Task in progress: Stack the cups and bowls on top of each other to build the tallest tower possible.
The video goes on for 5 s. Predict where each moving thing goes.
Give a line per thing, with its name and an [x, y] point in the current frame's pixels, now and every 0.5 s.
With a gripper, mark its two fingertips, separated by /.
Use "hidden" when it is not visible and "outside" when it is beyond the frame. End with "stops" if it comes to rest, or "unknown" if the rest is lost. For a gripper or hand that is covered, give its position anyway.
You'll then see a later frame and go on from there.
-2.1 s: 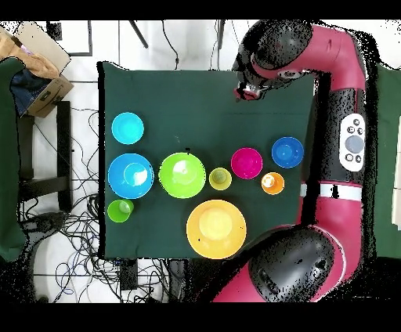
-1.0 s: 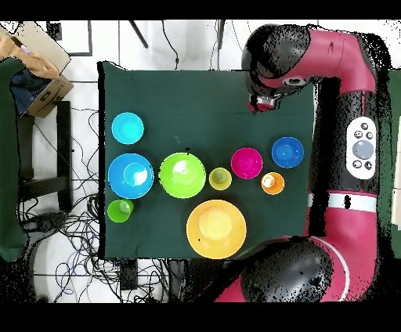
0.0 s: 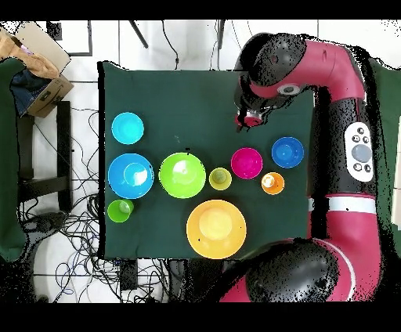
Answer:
gripper: [242, 130]/[243, 118] [242, 130]/[244, 118] [237, 131]/[239, 119] [230, 134]/[231, 122] [228, 139]/[229, 127] [235, 140]/[237, 128] [242, 142]/[244, 130] [242, 134]/[244, 122] [241, 130]/[243, 118] [240, 134]/[241, 122] [235, 139]/[236, 127]

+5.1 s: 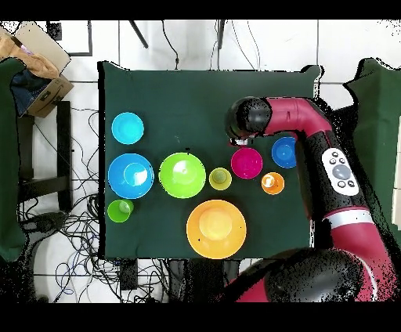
gripper: [235, 141]/[236, 129] [236, 147]/[236, 136] [233, 155]/[232, 144] [234, 153]/[233, 142] [254, 144]/[253, 132] [266, 145]/[265, 134] [259, 144]/[258, 133] [256, 147]/[255, 135] [261, 157]/[259, 146] [264, 166]/[264, 155] [261, 179]/[262, 168]

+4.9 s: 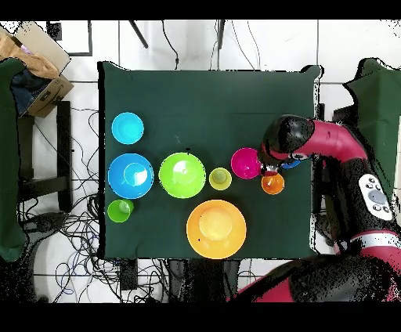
magenta bowl: [247, 164] [253, 162] [256, 157] [246, 157] [233, 157] [232, 158] [237, 161] stops
gripper: [260, 176]/[261, 165] [262, 177]/[263, 166] [256, 163]/[259, 153] [246, 160]/[249, 149] [234, 158]/[237, 147] [232, 158]/[234, 147] [226, 162]/[225, 150] [216, 158]/[214, 145] [226, 156]/[225, 143] [242, 157]/[242, 144] [245, 157]/[246, 145]

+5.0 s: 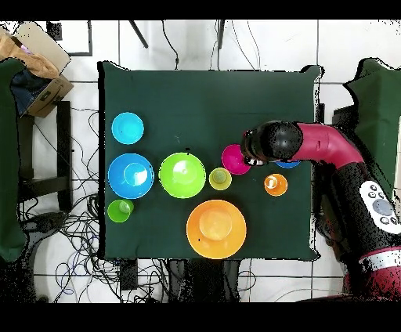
gripper: [245, 157]/[245, 145] [238, 157]/[238, 145] [237, 161]/[237, 148] [244, 170]/[243, 159] [244, 172]/[242, 160] [248, 179]/[247, 167] [248, 189]/[247, 177] [248, 196]/[247, 184] [254, 199]/[255, 188] [250, 197]/[251, 185] [234, 188]/[236, 176]

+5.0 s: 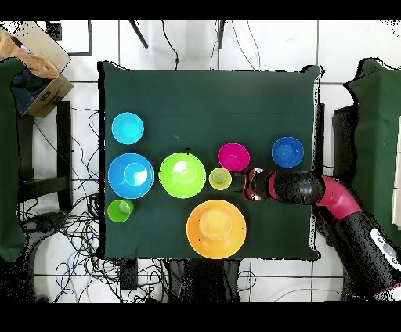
magenta bowl: [234, 157] [235, 158] [232, 156] [234, 157] [233, 156] [234, 156] [234, 156] [234, 156] [234, 155] [239, 144] [242, 135]
small yellow cup: [220, 179] [220, 179] [220, 179] [220, 179] [220, 179] [220, 179] [220, 179] [220, 179] [221, 179] [226, 166] [229, 157]
gripper: [238, 190]/[239, 178] [233, 188]/[235, 177] [232, 188]/[234, 176] [230, 184]/[233, 172] [231, 181]/[233, 169] [233, 176]/[236, 164] [231, 174]/[234, 162] [225, 173]/[228, 162] [222, 173]/[225, 162] [228, 164]/[230, 154] [229, 150]/[229, 140]

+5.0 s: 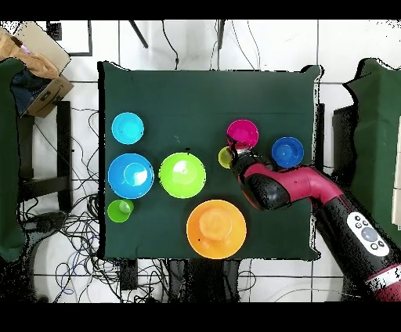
small yellow cup: [229, 157] [229, 158] [227, 162] [220, 168] [221, 168] [224, 168] hidden hidden hidden [190, 200] [192, 209]
gripper: [228, 148]/[228, 138] [223, 155]/[224, 144] [220, 162]/[223, 152] [225, 159]/[225, 159] [225, 158]/[225, 158] [227, 159]/[227, 159] [211, 159]/[211, 159] [206, 158]/[206, 158] [206, 170]/[206, 170] [198, 185]/[198, 185] [200, 198]/[200, 198]

